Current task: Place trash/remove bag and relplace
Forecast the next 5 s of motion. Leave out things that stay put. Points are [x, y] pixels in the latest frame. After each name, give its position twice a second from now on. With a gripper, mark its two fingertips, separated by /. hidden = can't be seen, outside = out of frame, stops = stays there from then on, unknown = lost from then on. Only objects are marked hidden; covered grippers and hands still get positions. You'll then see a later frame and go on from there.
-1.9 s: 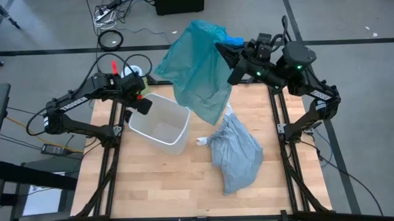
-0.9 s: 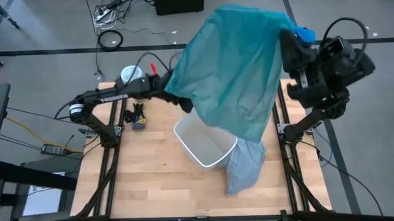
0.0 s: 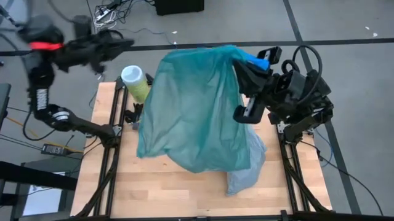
teal plastic trash bag: [197, 109] [202, 93] [207, 76] [203, 96] [207, 113] [200, 113] [197, 113] [202, 115] [211, 115] [210, 114] [208, 114]
robot's left gripper: [137, 41]/[137, 41] [159, 90]/[159, 90] [185, 118]/[185, 118] [191, 130]/[191, 130] [187, 141]/[187, 141] [177, 127]/[177, 127] [140, 85]/[140, 85] [172, 103]/[172, 103] [194, 115]/[194, 115] [190, 123]/[190, 123] [175, 114]/[175, 114]
robot's right gripper: [234, 59]/[234, 59] [225, 38]/[225, 38] [212, 55]/[212, 55] [185, 96]/[185, 96] [185, 106]/[185, 106] [188, 80]/[188, 80] [191, 81]/[191, 81] [193, 80]/[193, 80] [193, 70]/[193, 70] [184, 72]/[184, 72] [186, 70]/[186, 70]

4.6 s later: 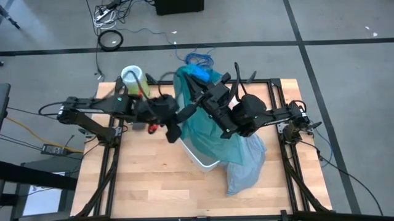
teal plastic trash bag: [209, 114] [208, 114] [206, 113] [205, 112] [204, 111] [203, 109] [201, 110] [199, 110] [196, 112] [198, 116] [198, 117]
robot's left gripper: [186, 120]/[186, 120] [172, 119]/[172, 119] [185, 130]/[185, 130] [172, 151]/[172, 151] [183, 128]/[183, 128] [185, 149]/[185, 149] [200, 144]/[200, 144] [199, 136]/[199, 136] [193, 133]/[193, 133] [193, 134]/[193, 134] [202, 148]/[202, 148]
robot's right gripper: [185, 72]/[185, 72] [186, 69]/[186, 69] [186, 64]/[186, 64] [179, 73]/[179, 73] [178, 66]/[178, 66] [178, 64]/[178, 64] [177, 65]/[177, 65] [176, 66]/[176, 66] [175, 74]/[175, 74] [179, 81]/[179, 81] [175, 76]/[175, 76]

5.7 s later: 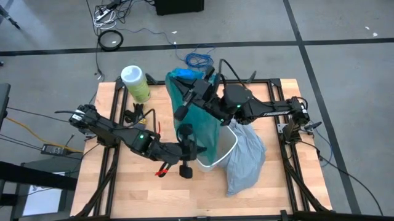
teal plastic trash bag: [195, 115] [196, 117] [197, 119] [202, 123] [207, 130] [205, 133] [206, 135] stops
robot's left gripper: [206, 149]/[206, 149] [200, 136]/[200, 136] [189, 141]/[189, 141] [170, 129]/[170, 129] [170, 121]/[170, 121] [188, 133]/[188, 133] [202, 127]/[202, 127] [208, 131]/[208, 131] [192, 129]/[192, 129] [187, 127]/[187, 127] [186, 127]/[186, 127]
robot's right gripper: [171, 76]/[171, 76] [173, 78]/[173, 78] [179, 90]/[179, 90] [197, 120]/[197, 120] [201, 150]/[201, 150] [203, 167]/[203, 167] [202, 172]/[202, 172] [200, 167]/[200, 167] [200, 168]/[200, 168] [202, 178]/[203, 175] [209, 172]/[212, 162]

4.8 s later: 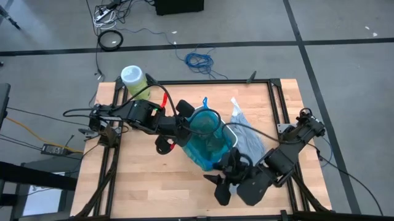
teal plastic trash bag: [206, 138] [206, 138] [206, 138] [206, 138] [206, 138] [207, 137] [209, 136] [210, 137] [211, 139] stops
robot's right gripper: [205, 176]/[208, 168] [225, 154]/[229, 146] [222, 139]/[226, 134] [223, 136]/[226, 130] [223, 139]/[225, 135] [232, 138]/[232, 138] [236, 138]/[236, 138] [235, 135]/[235, 135] [238, 142]/[238, 142] [246, 134]/[246, 134] [244, 140]/[244, 140]

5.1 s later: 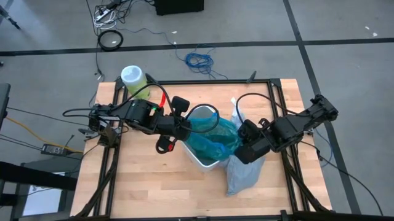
robot's left gripper: [186, 123]/[186, 123] [186, 123]/[186, 123] [186, 123]/[186, 123] [186, 123]/[186, 123] [186, 123]/[186, 123] [186, 123]/[186, 123] [185, 124]/[185, 124] [183, 129]/[183, 129] [182, 137]/[182, 137] [179, 135]/[179, 135] [183, 127]/[183, 127]
robot's right gripper: [243, 141]/[244, 140] [243, 144]/[244, 142] [252, 137]/[257, 132] [240, 119]/[240, 112] [220, 152]/[220, 143] [220, 163]/[220, 154] [222, 159]/[222, 158] [224, 159]/[224, 159] [228, 166]/[228, 166] stops

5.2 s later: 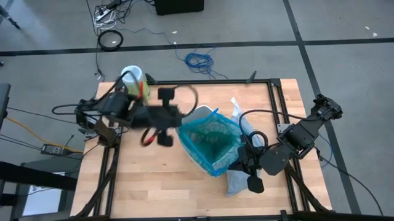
teal plastic trash bag: [211, 142] [211, 142] [211, 142] [212, 141] [210, 138] [208, 137] [207, 138] [206, 138] [203, 139] [202, 141] [203, 142]
robot's left gripper: [183, 117]/[183, 117] [187, 123]/[187, 127] [187, 123]/[187, 128] [185, 125]/[185, 128] [182, 118]/[182, 118] [178, 115]/[178, 115] [167, 120]/[167, 120] [171, 124]/[171, 124] [173, 127]/[173, 127] [173, 128]/[173, 128] [175, 131]/[175, 131]
robot's right gripper: [229, 169]/[229, 169] [229, 168]/[229, 168] [229, 168]/[229, 168] [228, 168]/[228, 168] [228, 168]/[228, 168] [228, 167]/[228, 167] [230, 170]/[230, 170] [228, 171]/[228, 171] [221, 181]/[221, 181] [222, 178]/[222, 178] [223, 172]/[223, 172]

